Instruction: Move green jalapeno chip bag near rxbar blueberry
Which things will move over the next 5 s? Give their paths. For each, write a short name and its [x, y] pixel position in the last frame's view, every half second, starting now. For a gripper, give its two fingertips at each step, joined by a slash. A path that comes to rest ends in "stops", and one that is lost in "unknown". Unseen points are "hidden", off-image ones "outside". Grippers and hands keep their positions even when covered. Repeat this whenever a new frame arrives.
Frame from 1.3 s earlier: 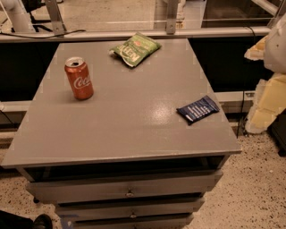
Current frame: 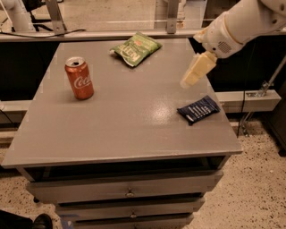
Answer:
green jalapeno chip bag: [135, 49] [135, 49] [135, 49] [135, 49] [135, 49] [135, 49] [135, 49] [135, 49] [135, 48] [136, 47] [143, 45]
robot gripper with yellow fingers: [183, 85]/[194, 37] [169, 71]/[184, 30] [163, 65]/[179, 28] [157, 62]/[174, 28] [145, 59]/[164, 27] [133, 56]/[154, 25] [127, 57]/[148, 29] [125, 60]/[145, 35] [129, 55]/[142, 40] [133, 53]/[142, 42] [141, 50]/[150, 41]

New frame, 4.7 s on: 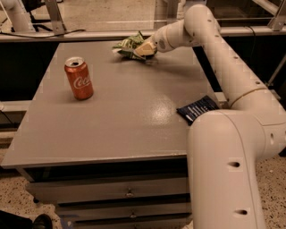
green jalapeno chip bag: [136, 47] [147, 45] [160, 50] [168, 68] [173, 84] [173, 86] [173, 88] [173, 91] [171, 94] stops
robot gripper with yellow fingers: [134, 52]/[143, 43] [145, 48]/[154, 40] [157, 53]/[166, 44] [166, 71]/[175, 61] [172, 88]/[181, 78] [171, 92]/[182, 80] [171, 96]/[184, 82] [171, 101]/[189, 79] [171, 107]/[201, 70] [198, 109]/[236, 72] [208, 112]/[249, 75]

